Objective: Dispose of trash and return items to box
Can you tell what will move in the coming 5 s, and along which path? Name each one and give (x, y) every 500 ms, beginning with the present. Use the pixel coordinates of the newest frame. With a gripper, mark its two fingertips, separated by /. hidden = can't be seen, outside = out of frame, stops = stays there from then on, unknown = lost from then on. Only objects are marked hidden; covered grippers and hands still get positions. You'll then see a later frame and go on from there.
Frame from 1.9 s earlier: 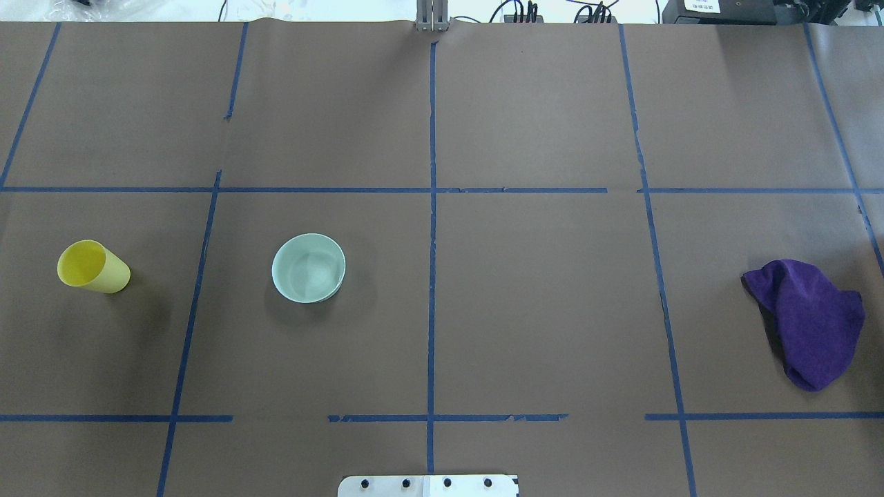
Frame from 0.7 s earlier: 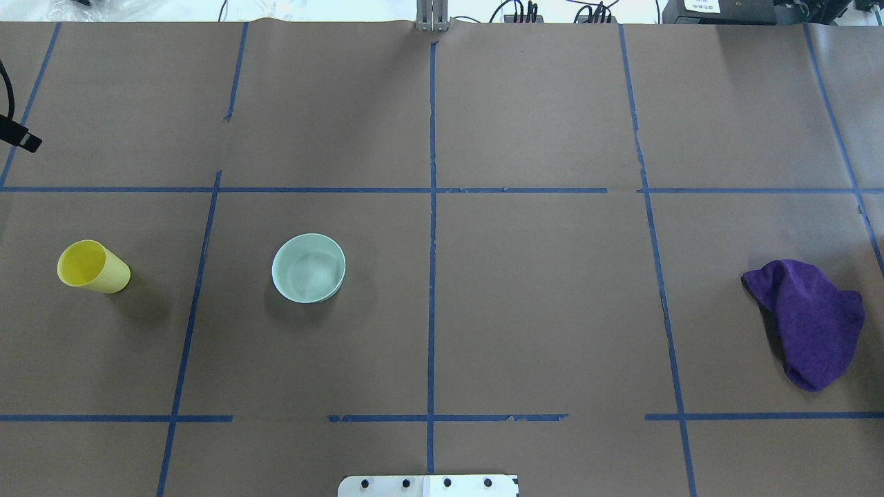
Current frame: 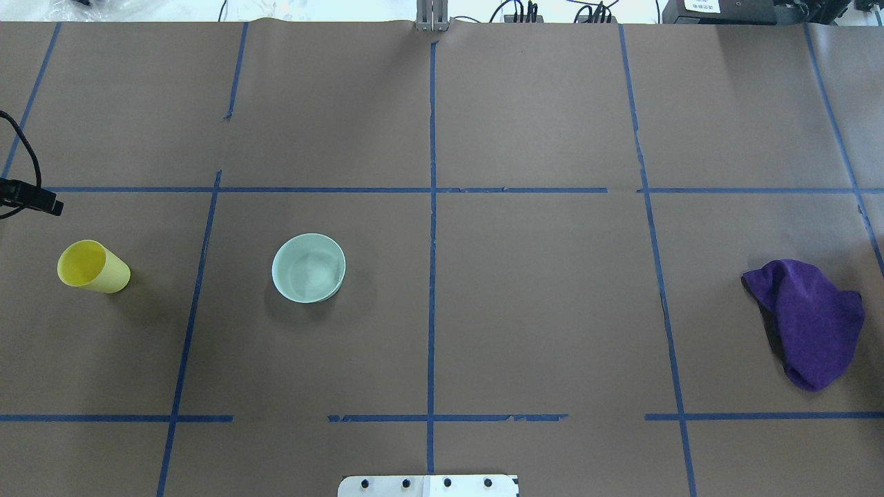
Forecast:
yellow cup: (94, 266) (94, 266) (94, 266) (94, 266) (94, 269) (63, 247) (8, 194) hidden hidden hidden hidden
left gripper: (61, 208)/(43, 206) (85, 232)/(65, 229) (91, 253)/(69, 249) (91, 268)/(69, 262) (79, 265)/(70, 265) (46, 246)/(39, 246) outside outside outside outside outside
right gripper: outside outside outside outside outside outside outside outside (815, 242)/(843, 239) (779, 264)/(808, 264) (769, 276)/(798, 276)

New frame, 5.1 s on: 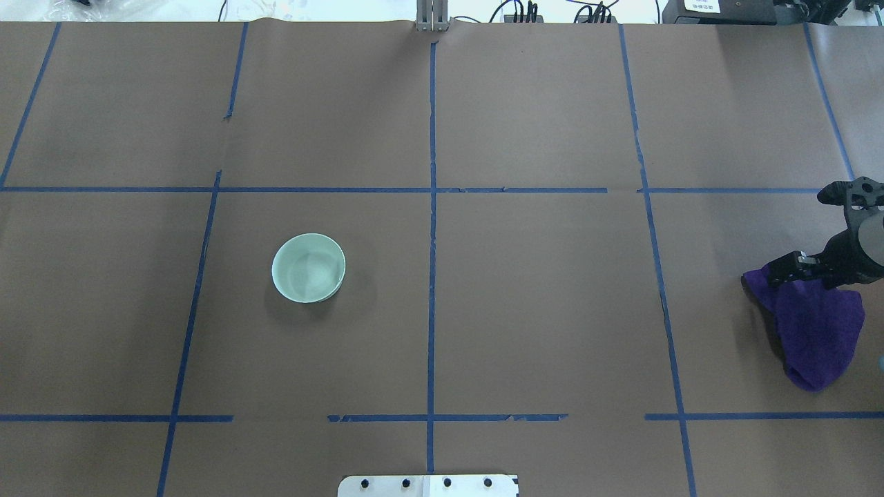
purple cloth: (809, 319) (809, 319) (809, 319) (809, 319) (809, 319) (809, 319) (809, 316) (808, 299) (839, 268) (859, 251) hidden
right gripper: (768, 277)/(797, 277) (773, 282)/(795, 281) (796, 270)/(803, 272) (809, 265)/(816, 267) (774, 275)/(788, 275) (760, 279)/(790, 279) (782, 276)/(790, 278) (808, 257)/(815, 260) outside outside outside

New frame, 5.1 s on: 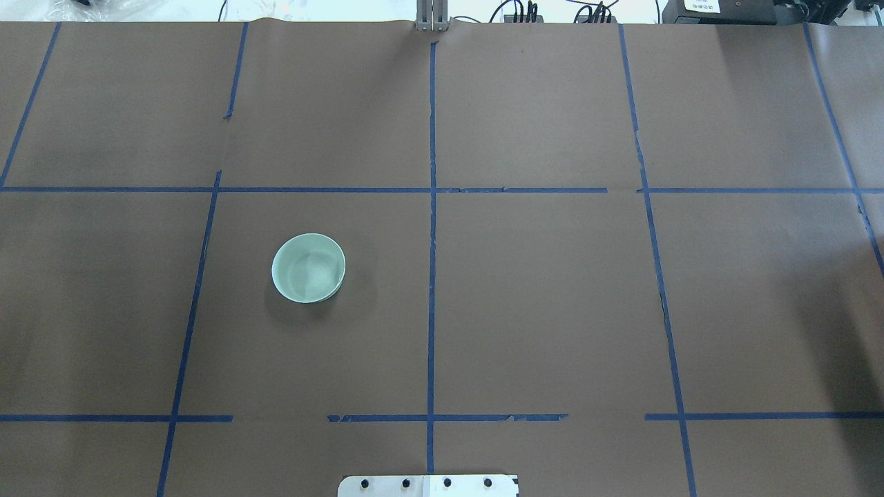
left gripper: outside outside outside outside outside (69, 149)/(51, 148) (185, 205)/(165, 203) (264, 245)/(242, 243) (279, 258)/(257, 258) (294, 272)/(273, 273) (290, 272)/(279, 275)

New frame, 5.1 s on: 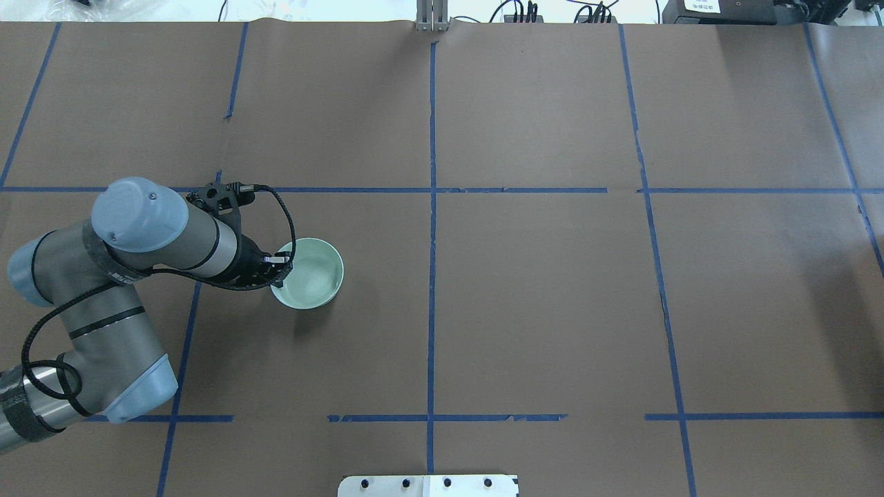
pale green bowl: (307, 273) (224, 228) (142, 182) hidden hidden hidden hidden hidden hidden hidden hidden
left gripper: (289, 272)/(280, 275) (202, 229)/(193, 230) (115, 186)/(105, 186) outside outside outside outside outside outside outside outside

